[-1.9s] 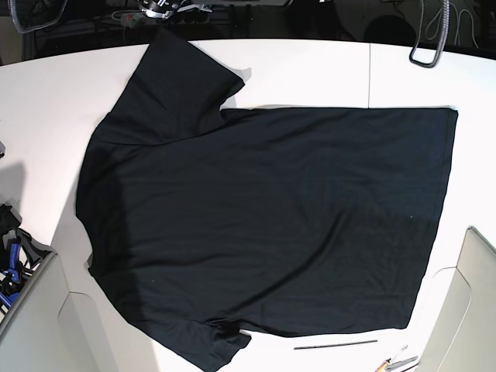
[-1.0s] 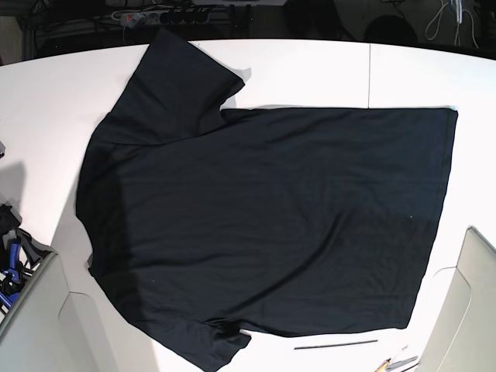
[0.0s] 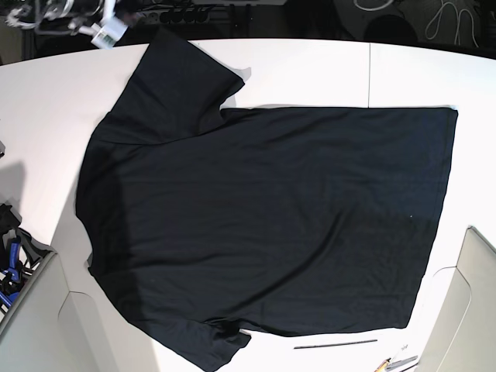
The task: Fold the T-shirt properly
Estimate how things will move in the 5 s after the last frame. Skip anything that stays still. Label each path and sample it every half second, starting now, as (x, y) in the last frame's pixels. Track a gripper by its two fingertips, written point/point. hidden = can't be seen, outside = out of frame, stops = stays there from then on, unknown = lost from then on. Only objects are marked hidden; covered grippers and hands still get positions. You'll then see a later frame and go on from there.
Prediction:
black T-shirt: (257, 209) (257, 209) (257, 209) (257, 209) (257, 209) (257, 209) (257, 211) (257, 217) (254, 242) (255, 256) (257, 260)
robot's left gripper: outside outside (451, 54)/(426, 43) (478, 104)/(455, 102) (454, 115)/(435, 117) (452, 122)/(432, 123) (444, 126)/(441, 127) (464, 148)/(463, 148) (472, 175)/(471, 176) (452, 212)/(450, 212) (442, 234)/(440, 234)
robot's right gripper: outside (101, 75)/(82, 85) (85, 87)/(70, 89) (103, 79)/(88, 80) (114, 79)/(100, 79) (153, 71)/(139, 73) (161, 73)/(160, 73) (146, 111)/(146, 111) (119, 194)/(119, 195) (124, 253)/(124, 253) (135, 258)/(134, 258)

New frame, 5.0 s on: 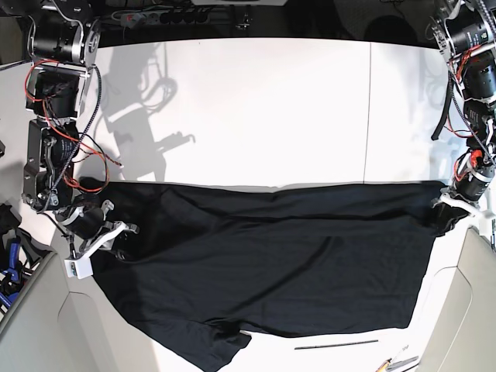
black T-shirt: (257, 260) (256, 260) (256, 260) (256, 260) (256, 260) (251, 229) (244, 188) (236, 166) stops
robot's left gripper: (441, 234)/(439, 234) (467, 221)/(454, 230) (465, 183)/(454, 192) (432, 199)/(418, 207) (421, 201)/(420, 201) (442, 178)/(441, 178) (448, 117)/(447, 117) (428, 95)/(427, 95) (450, 94)/(436, 96) (490, 126)/(476, 129) (480, 186)/(463, 188)
robot's right gripper: (135, 259)/(135, 259) (108, 247)/(88, 241) (75, 191)/(58, 181) (99, 207)/(86, 195) (114, 200)/(112, 199) (93, 179)/(91, 178) (64, 128)/(63, 128) (60, 103)/(59, 103) (34, 108)/(26, 105) outside (53, 245)/(40, 238)

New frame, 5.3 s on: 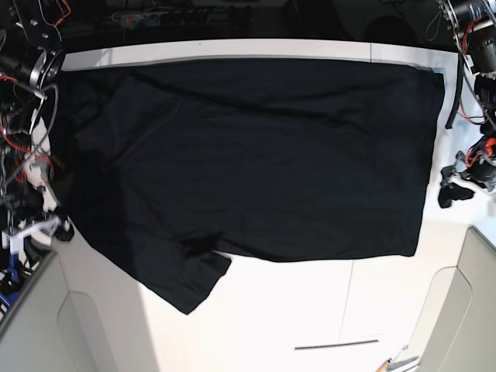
black T-shirt: (236, 164) (236, 164) (236, 164) (236, 164) (236, 164) (236, 164) (236, 164) (236, 158) (235, 147) (233, 132) (231, 123)
robot's left gripper: (463, 203)/(442, 208) (439, 226)/(421, 235) (412, 233)/(393, 242) (406, 233)/(397, 237) (406, 231)/(398, 235) (406, 232)/(397, 236) (397, 237)/(395, 238) (408, 235)/(406, 236) (423, 218)/(422, 218) (424, 183)/(423, 183) (417, 159)/(416, 158)
robot's right gripper: (70, 248)/(56, 240) (78, 233)/(64, 225) (102, 237)/(88, 229) (95, 244)/(82, 236) (71, 250)/(56, 241) (98, 241)/(84, 233) (105, 239)/(104, 239) (94, 249)/(93, 248) (81, 232)/(80, 232) (75, 193)/(74, 193) (72, 158)/(71, 158)

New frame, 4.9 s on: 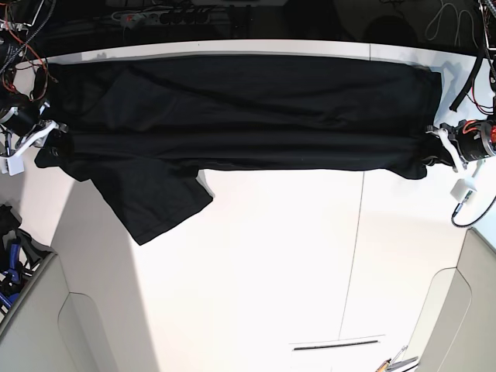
black T-shirt: (231, 123) (231, 123) (232, 122) (233, 121) (235, 120) (240, 111) (245, 106) stops
robot's left gripper: (418, 162)/(417, 161) (417, 159)/(416, 158) (413, 159)/(411, 158) (409, 158)/(408, 157) (428, 169)/(427, 168) (441, 140)/(440, 140) (445, 124)/(439, 122) (486, 142)/(478, 141) (472, 116)/(458, 117) (447, 109)/(428, 108) (450, 105)/(432, 106)
robot's right gripper: (71, 158)/(70, 158) (60, 196)/(47, 192) (110, 215)/(95, 212) (158, 217)/(142, 215) (140, 234)/(139, 234) (108, 170)/(107, 170) (111, 122)/(110, 122) (76, 127)/(65, 125) (75, 143)/(75, 143) (120, 131)/(119, 131) (122, 133)/(122, 133)

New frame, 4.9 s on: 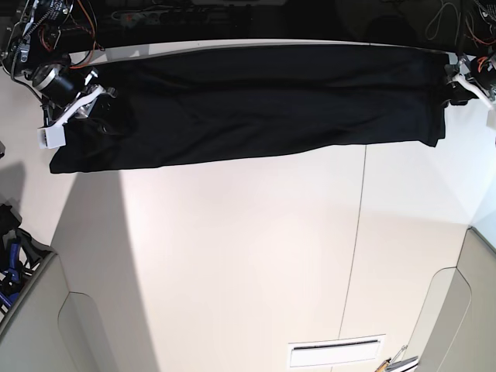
black T-shirt: (244, 106) (244, 106) (247, 108) (263, 120) (283, 135) (264, 137) (245, 132) (239, 130) (237, 129) (238, 129) (242, 131)
robot's left gripper: (453, 107)/(434, 106) (429, 99)/(413, 99) (423, 102)/(422, 103) (438, 144)/(436, 144) (470, 194)/(467, 194) (376, 188)/(373, 186) (319, 169)/(317, 166) (298, 168)/(287, 159) (284, 165)/(265, 148) stops
robot's right gripper: (121, 134)/(121, 134) (124, 133)/(124, 133) (124, 138)/(124, 138) (76, 152)/(75, 152) (75, 154)/(75, 154) (74, 153)/(74, 153) (73, 152)/(73, 152) (77, 142)/(74, 142) (101, 115)/(90, 107) (149, 115)/(137, 110) (176, 117)/(170, 115)

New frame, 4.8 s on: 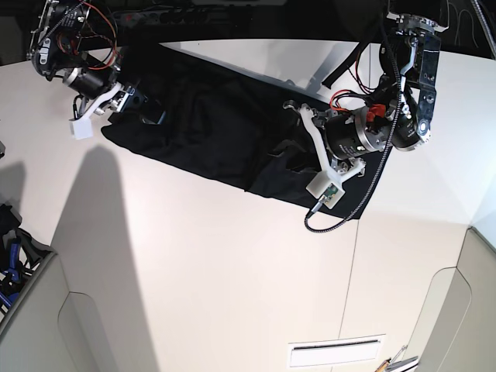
black T-shirt: (239, 129) (246, 133) (187, 151) (169, 167) (211, 169) (238, 161) (242, 157) (244, 156) (247, 153) (258, 167) (270, 167)
robot's left gripper: (285, 164)/(266, 148) (297, 172)/(278, 156) (321, 184)/(302, 170) (322, 161)/(303, 147) (322, 147)/(303, 133) (362, 163)/(343, 153) (380, 169)/(362, 160) (322, 153)/(318, 149) (244, 115)/(239, 110) (304, 151)/(299, 149) (322, 222)/(317, 220)
robot's right gripper: (176, 114)/(163, 111) (174, 127)/(173, 127) (98, 155)/(96, 155) (68, 205)/(66, 205) (223, 202)/(220, 203) (312, 152)/(289, 170) (347, 138)/(325, 163) (216, 248)/(216, 248) (231, 241)/(230, 241) (224, 220)/(224, 220) (231, 182)/(231, 182)

